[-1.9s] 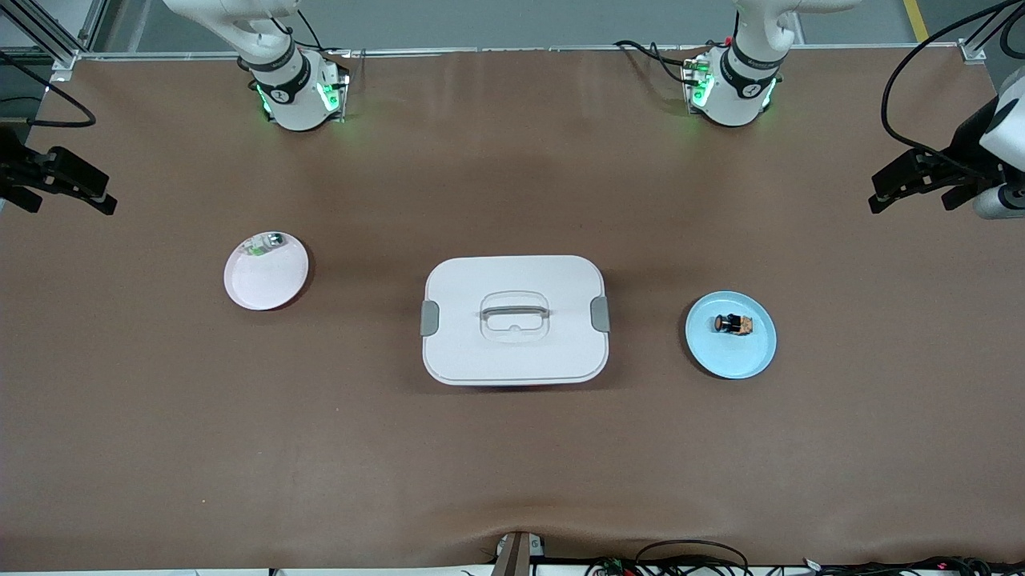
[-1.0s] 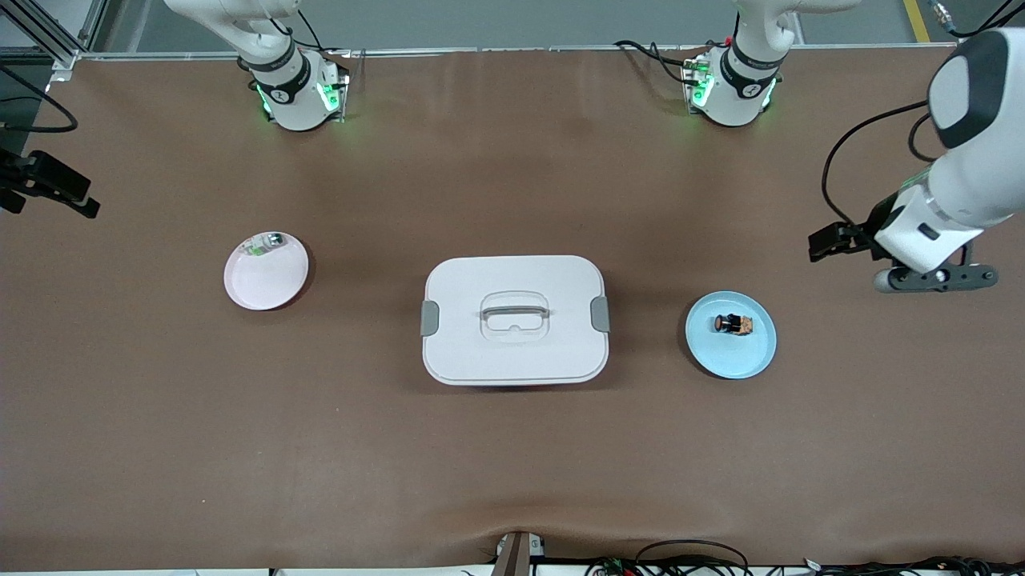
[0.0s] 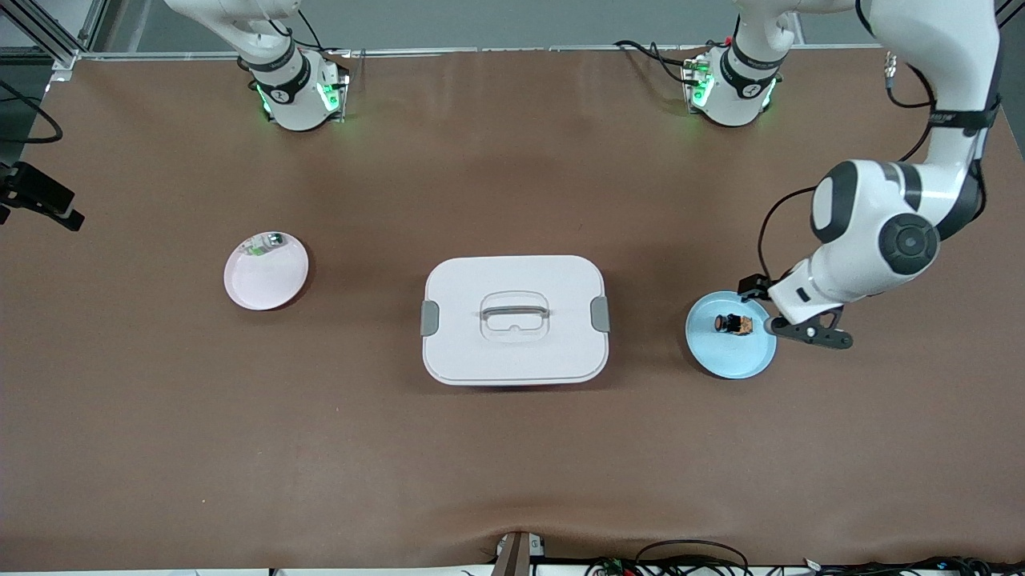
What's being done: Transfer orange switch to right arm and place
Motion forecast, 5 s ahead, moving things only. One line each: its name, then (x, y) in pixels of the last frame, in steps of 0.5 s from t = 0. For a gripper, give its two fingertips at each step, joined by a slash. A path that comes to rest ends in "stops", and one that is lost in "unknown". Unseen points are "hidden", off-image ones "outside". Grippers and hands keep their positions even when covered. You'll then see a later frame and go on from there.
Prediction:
orange and black switch: (733, 325) (733, 325) (733, 325) (733, 325) (733, 325) (733, 325) (733, 325) hidden hidden hidden (619, 190)
robot's left gripper: (745, 299)/(791, 309) (729, 309)/(771, 320) (719, 315)/(761, 325) (716, 317)/(756, 327) (712, 319)/(751, 328) (715, 321)/(745, 328) (711, 321)/(742, 327) (694, 298)/(727, 294) (691, 250)/(725, 233) (651, 225)/(677, 197) (604, 223)/(616, 180)
robot's right gripper: (8, 218)/(77, 224) (13, 223)/(81, 229) outside/(67, 233) (1, 232)/(68, 241) outside/(66, 246) (5, 238)/(71, 247) (7, 245)/(74, 254) outside/(65, 251) (34, 231)/(94, 238) (90, 229)/(140, 230) (198, 220)/(245, 222)

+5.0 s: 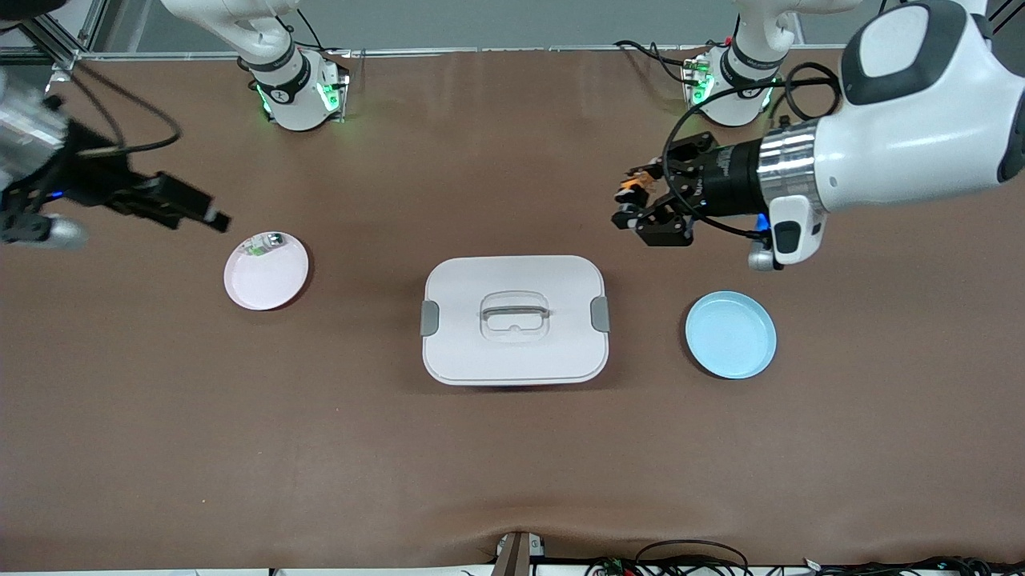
orange and black switch: (633, 189) (501, 178) (450, 189) (442, 192) (434, 194) (431, 195) (431, 195) (431, 195) (431, 195) (433, 198) (426, 215)
robot's left gripper: (612, 221)/(626, 179) (494, 218)/(498, 171) (442, 225)/(445, 181) (424, 230)/(430, 190) (421, 229)/(426, 188) (421, 228)/(426, 188) (421, 228)/(426, 188) (421, 228)/(426, 188) (422, 229)/(427, 188) (424, 235)/(430, 181) (431, 242)/(436, 188)
robot's right gripper: (184, 222)/(230, 225) (279, 192)/(320, 188) (339, 171)/(382, 159) (369, 172)/(413, 159) (389, 193)/(432, 183) (399, 206)/(441, 197) (405, 204)/(448, 195) (423, 204)/(447, 198) (429, 203)/(446, 199) (431, 203)/(446, 200) (425, 213)/(441, 208)

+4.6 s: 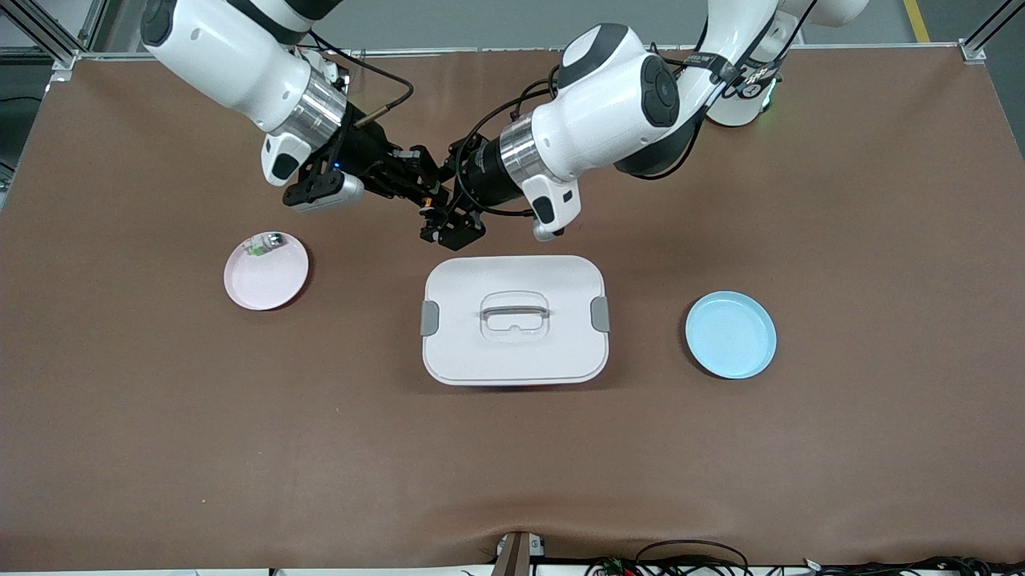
orange and black switch: (434, 198) (419, 220) (373, 246) (315, 252) (263, 255) (244, 261) (254, 262) (264, 266) (272, 272) stops
robot's left gripper: (425, 236)/(431, 182) (434, 244)/(439, 189) (484, 244)/(489, 187) (569, 225)/(583, 169) (675, 252)/(687, 195) (757, 250)/(777, 198) (787, 235)/(822, 200) (814, 230)/(859, 208) (855, 238)/(906, 222) (855, 229)/(911, 220) (849, 218)/(907, 214)
robot's right gripper: (431, 204)/(446, 201) (419, 218)/(434, 212) (363, 240)/(380, 228) (294, 257)/(308, 241) (246, 255)/(254, 239) (222, 272)/(228, 256) (237, 269)/(242, 255) (252, 271)/(256, 257) (259, 278)/(264, 265) (262, 278)/(267, 265) (255, 290)/(266, 259)

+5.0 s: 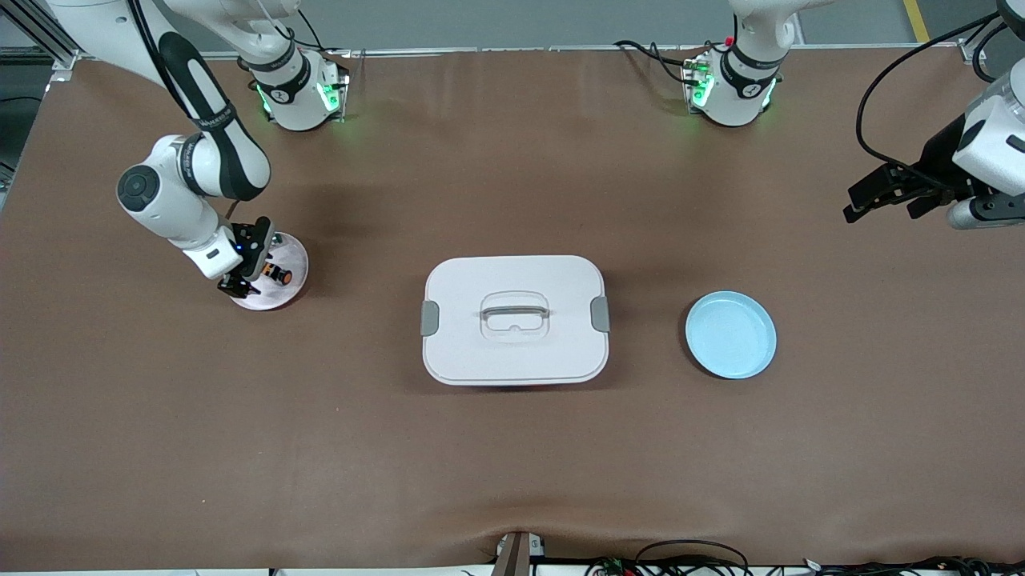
robot's left gripper: (849, 218)/(907, 214) (849, 221)/(908, 218) (848, 223)/(907, 221) (843, 225)/(901, 223) (839, 199)/(900, 195) (848, 191)/(912, 187) (882, 208)/(948, 206) (869, 223)/(934, 222) (862, 223)/(926, 224) (865, 225)/(928, 225) (870, 221)/(935, 222)
robot's right gripper: (255, 291)/(265, 259) (230, 308)/(245, 266) (162, 334)/(198, 292) (95, 349)/(154, 319) (120, 319)/(177, 299) (93, 274)/(153, 268) (59, 240)/(127, 233) (43, 220)/(114, 214) (18, 205)/(91, 201) (32, 204)/(101, 209) (39, 204)/(106, 212)

